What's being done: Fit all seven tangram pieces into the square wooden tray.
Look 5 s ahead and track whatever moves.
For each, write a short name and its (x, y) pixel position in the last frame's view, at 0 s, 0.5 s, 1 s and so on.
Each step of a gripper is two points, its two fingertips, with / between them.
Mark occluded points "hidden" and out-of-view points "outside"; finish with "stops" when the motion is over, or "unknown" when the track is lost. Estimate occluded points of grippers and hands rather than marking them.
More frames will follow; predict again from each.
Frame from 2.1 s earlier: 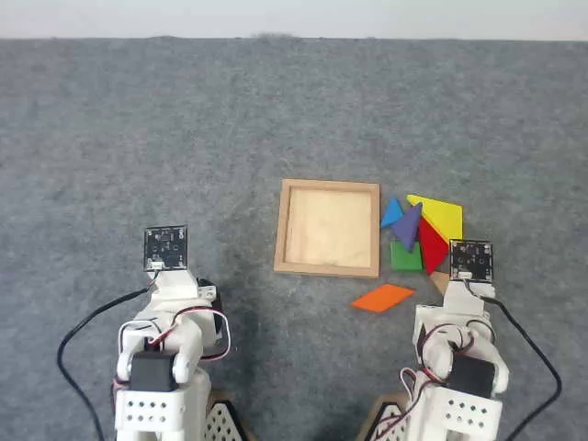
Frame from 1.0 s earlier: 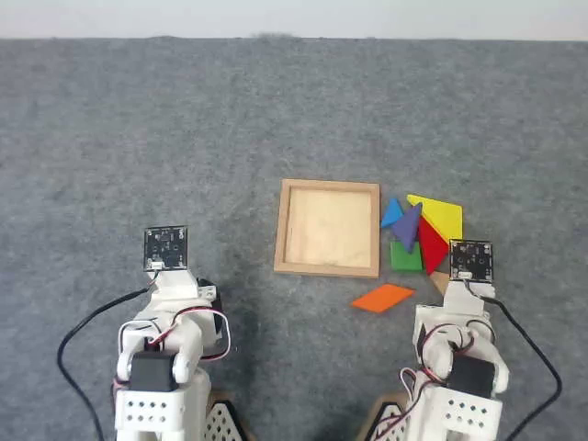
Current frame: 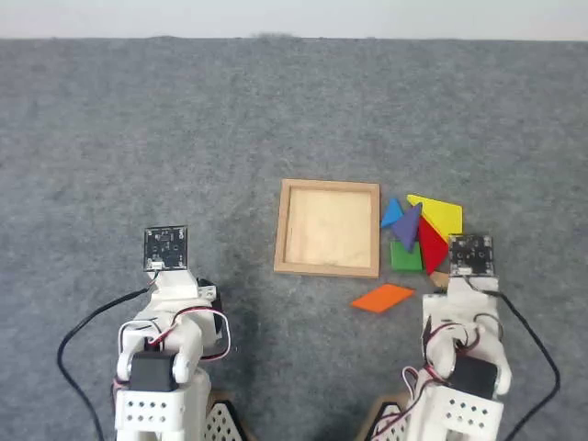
large yellow triangle: (443, 216) (443, 216) (443, 216) (444, 215) (449, 213) (454, 211) (457, 208) (460, 204) (472, 210) (491, 221) (497, 226)
right gripper: (439, 312)/(450, 313) (449, 295)/(460, 294) (443, 262)/(454, 258) (435, 231)/(444, 224) (441, 225)/(451, 218) (448, 224)/(458, 217) (450, 220)/(460, 213) (453, 216)/(463, 209) (468, 216)/(478, 211) (491, 218)/(501, 216) (490, 222)/(508, 220)

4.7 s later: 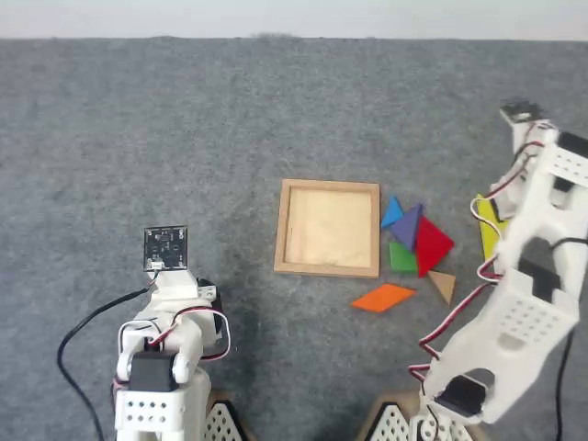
right gripper: (500, 220)/(511, 218) (483, 223)/(505, 221) (470, 230)/(508, 226) (471, 231)/(509, 221) (474, 231)/(507, 220) (473, 231)/(505, 221) (471, 231)/(503, 222) (473, 235)/(506, 226) (477, 236)/(509, 226) (480, 236)/(511, 227) (485, 237)/(516, 231)

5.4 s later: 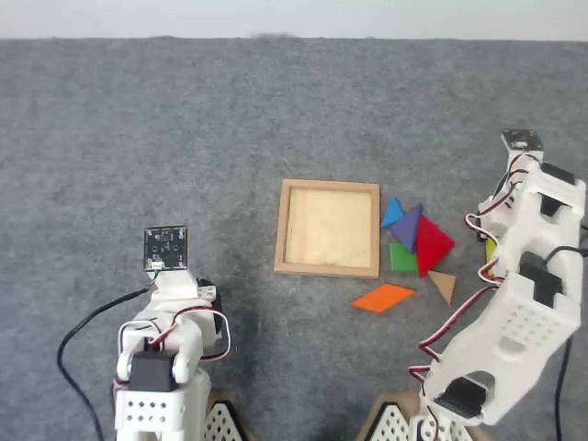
large yellow triangle: (501, 236) (477, 231) (418, 224) (345, 227) (327, 230) (315, 228) (304, 226) (299, 227) (295, 230) stops
right gripper: (488, 238)/(520, 234) (463, 233)/(496, 228) (404, 229)/(435, 218) (332, 235)/(362, 219) (313, 237)/(344, 222) (300, 232)/(335, 218) (287, 227)/(325, 214) (310, 225)/(345, 214) (342, 224)/(372, 216) (374, 223)/(399, 217) (411, 250)/(423, 246)

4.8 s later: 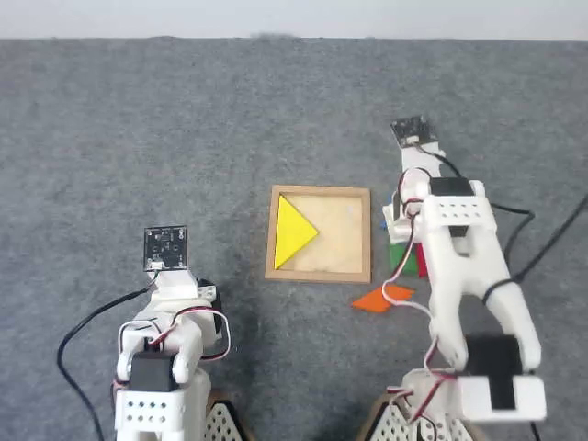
large red triangle: (432, 245) hidden (432, 245) (438, 246) (444, 246) (458, 247) (473, 247) (482, 244) (484, 239) stops
purple triangle: hidden (408, 226) (408, 226) (410, 222) (413, 218) (415, 218) stops
right gripper: (404, 239)/(419, 235) (420, 267)/(430, 262) (423, 255)/(433, 249) (431, 247)/(441, 241) (439, 239)/(449, 232) (445, 235)/(455, 232) (450, 230)/(461, 232) (458, 228)/(470, 231) (466, 229)/(482, 229) (464, 236)/(485, 231) (462, 243)/(489, 233)

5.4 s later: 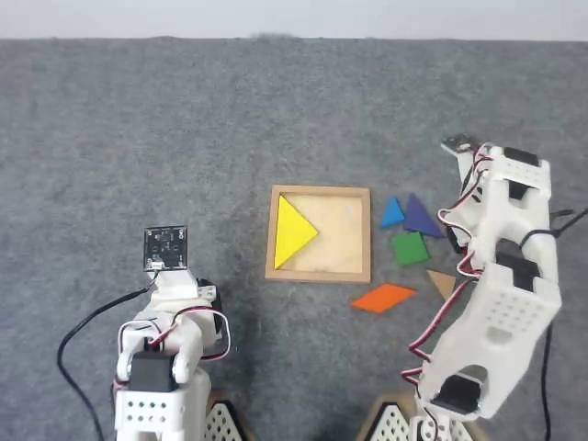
large red triangle: (479, 240) (481, 238) (478, 235) (372, 223) (354, 208) (338, 194) (332, 185) (332, 186) (334, 186) stops
right gripper: (461, 248)/(492, 234) (468, 245)/(486, 237) (472, 233)/(483, 232) (366, 219)/(377, 218) (349, 204)/(359, 206) (335, 189)/(344, 194) (330, 179)/(338, 186) (331, 178)/(340, 183) (338, 177)/(347, 180) (345, 177)/(355, 177) (349, 180)/(359, 178)

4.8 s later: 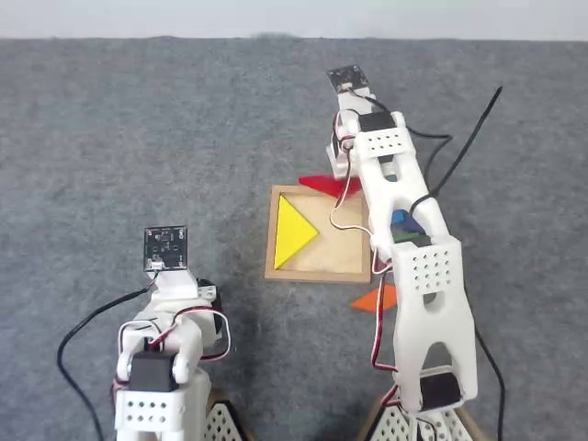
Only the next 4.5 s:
large red triangle: (336, 185) (336, 185) (334, 186) (327, 196) (328, 201) (327, 209) (327, 209) (331, 227) (332, 232) (327, 223)
right gripper: (349, 177)/(359, 175) (347, 182)/(357, 179) (343, 186)/(353, 182) (323, 204)/(334, 199) (324, 233)/(334, 229) (338, 212)/(348, 208) (339, 210)/(349, 206) (337, 224)/(347, 219) (355, 245)/(365, 240) (356, 245)/(366, 241)

